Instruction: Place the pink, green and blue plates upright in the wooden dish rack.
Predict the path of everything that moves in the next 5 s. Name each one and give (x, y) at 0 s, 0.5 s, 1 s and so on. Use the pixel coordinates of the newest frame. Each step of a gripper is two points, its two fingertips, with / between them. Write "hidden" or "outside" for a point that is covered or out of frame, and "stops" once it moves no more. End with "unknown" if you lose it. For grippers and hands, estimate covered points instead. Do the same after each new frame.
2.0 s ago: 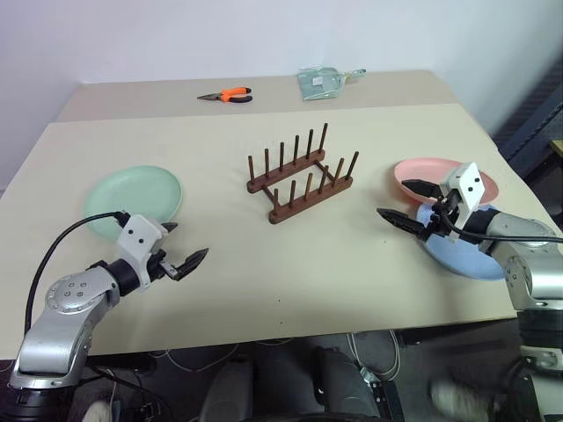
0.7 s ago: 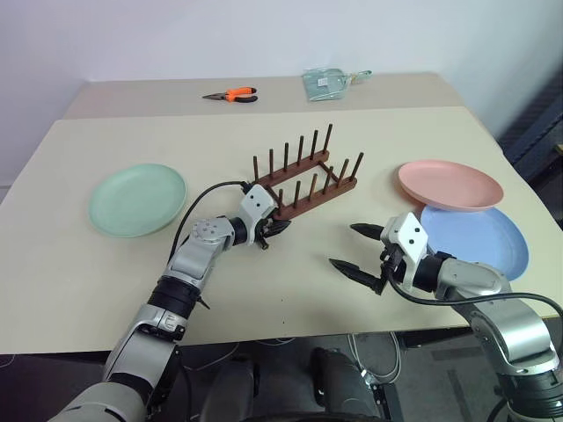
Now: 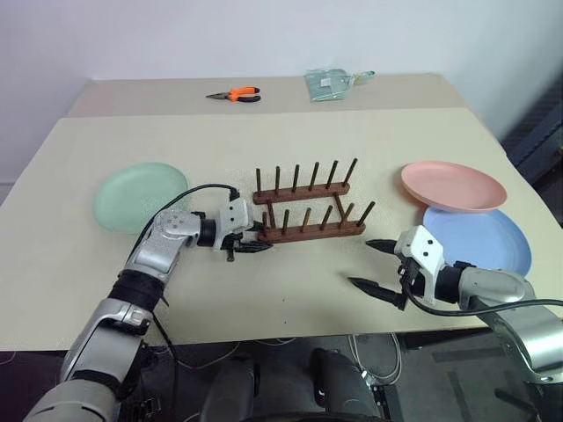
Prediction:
wooden dish rack: (310, 207) (305, 207) (313, 196) (312, 185) (307, 182) (305, 182) (311, 183) (309, 182) (303, 183) (301, 184) (311, 183)
pink plate: (454, 186) (445, 183) (450, 186) (451, 186) (447, 161) (445, 124) (413, 40) (379, 114) (355, 149) (350, 150) (362, 150)
green plate: (141, 198) (132, 203) (138, 200) (139, 201) (133, 203) (131, 205) (139, 200) (136, 202) (132, 204) (129, 205) (150, 188)
blue plate: (477, 243) (469, 240) (474, 242) (474, 242) (470, 239) (467, 235) (474, 238) (471, 236) (469, 236) (467, 235) (475, 240)
left gripper: (273, 245)/(267, 227) (255, 261)/(252, 251) (279, 234)/(271, 226) (281, 222)/(272, 215) (285, 233)/(279, 226) (295, 241)/(290, 232) (299, 245)/(295, 236) (299, 241)/(295, 232) (279, 222)/(265, 213) (181, 153)/(145, 155) (135, 201)/(125, 207)
right gripper: (347, 278)/(365, 242) (355, 258)/(362, 245) (343, 233)/(350, 226) (348, 222)/(358, 215) (392, 191)/(411, 171) (421, 156)/(437, 142) (408, 43)/(413, 41) (377, 108)/(383, 106) (360, 109)/(374, 98) (359, 77)/(402, 30) (284, 203)/(300, 150)

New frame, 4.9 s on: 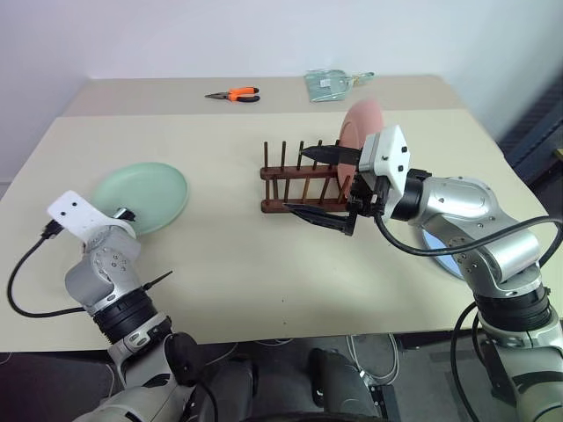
wooden dish rack: (311, 183) (312, 182) (305, 183) (301, 183) (303, 183) (303, 183) (304, 183) (305, 183) (304, 183) (304, 183) (298, 183)
pink plate: (362, 150) (363, 149) (355, 149) (350, 149) (351, 149) (352, 149) (353, 149) (354, 149) (351, 149) (352, 149) (345, 148)
green plate: (140, 199) (188, 146) (276, 95) (267, 91) (303, 80) (314, 123) (312, 149) (313, 149) (311, 149) (311, 149) (305, 149)
blue plate: (475, 240) (476, 240) (470, 236) (464, 235) (467, 236) (468, 236) (470, 236) (475, 231) (480, 215) (343, 4) (277, 82)
left gripper: (132, 214)/(121, 220) (146, 151)/(141, 155) (225, 77)/(220, 81) (175, 37)/(141, 55) (258, 239)/(238, 214) (284, 244)/(266, 219) (287, 244)/(267, 219) (292, 250)/(275, 223) (296, 255)/(281, 227) (283, 261)/(267, 234) (261, 244)/(242, 221)
right gripper: (283, 204)/(299, 151) (285, 200)/(303, 145) (272, 178)/(274, 137) (270, 153)/(268, 144) (297, 87)/(303, 86) (307, 118)/(311, 116) (320, 99)/(353, 62) (386, 175)/(405, 153) (442, 220)/(453, 209) (347, 0)/(354, 0) (275, 49)/(280, 48)

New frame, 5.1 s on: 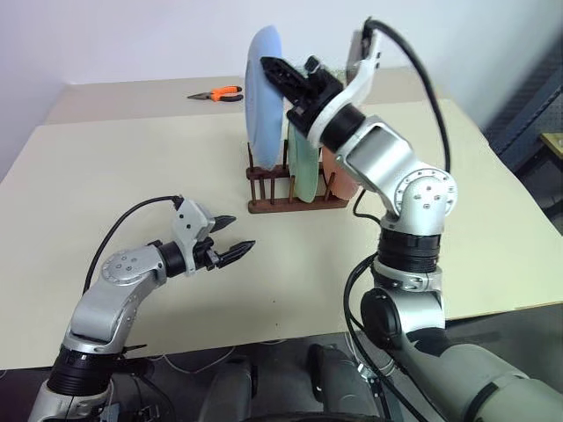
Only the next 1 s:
blue plate: (264, 98) (265, 132) (261, 149)
right gripper: (260, 59)/(266, 57) (258, 94)/(262, 91) (266, 50)/(296, 33)

